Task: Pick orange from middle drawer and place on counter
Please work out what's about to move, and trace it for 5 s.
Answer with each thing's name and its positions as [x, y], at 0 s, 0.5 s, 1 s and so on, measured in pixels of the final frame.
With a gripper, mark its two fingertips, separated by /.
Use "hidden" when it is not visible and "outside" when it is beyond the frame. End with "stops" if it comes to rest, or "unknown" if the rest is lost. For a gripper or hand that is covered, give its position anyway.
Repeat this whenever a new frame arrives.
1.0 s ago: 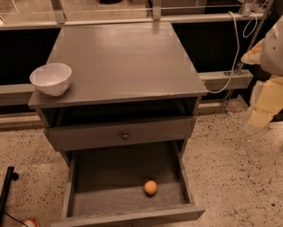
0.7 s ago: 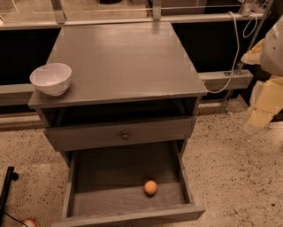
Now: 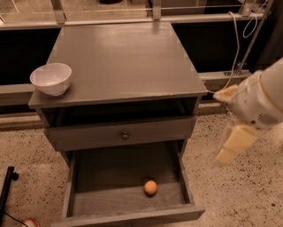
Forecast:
robot gripper: [214, 96]/[217, 164] [201, 109]/[203, 178] [181, 120]/[178, 184] [163, 131]/[157, 189] [149, 141]/[141, 194] [153, 142]/[146, 193] [160, 148]/[156, 196] [160, 155]/[159, 200] [157, 160]/[156, 202] [155, 167]/[153, 201] [154, 174]/[151, 200]

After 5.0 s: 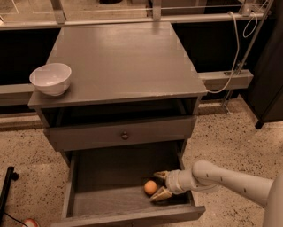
orange: [150, 188] [150, 188] [150, 187] [149, 183] [147, 175] [144, 166] [139, 138] [138, 103] [142, 72] [149, 66] [153, 65]
robot gripper: [154, 174]/[151, 200] [152, 174]/[149, 200] [150, 175]/[148, 197] [148, 174]/[146, 191] [145, 165]/[144, 184] [141, 156]/[142, 177] [134, 126]/[137, 150] [133, 91]/[136, 115] [139, 62]/[139, 82] [147, 59]/[144, 74] [151, 59]/[147, 72]

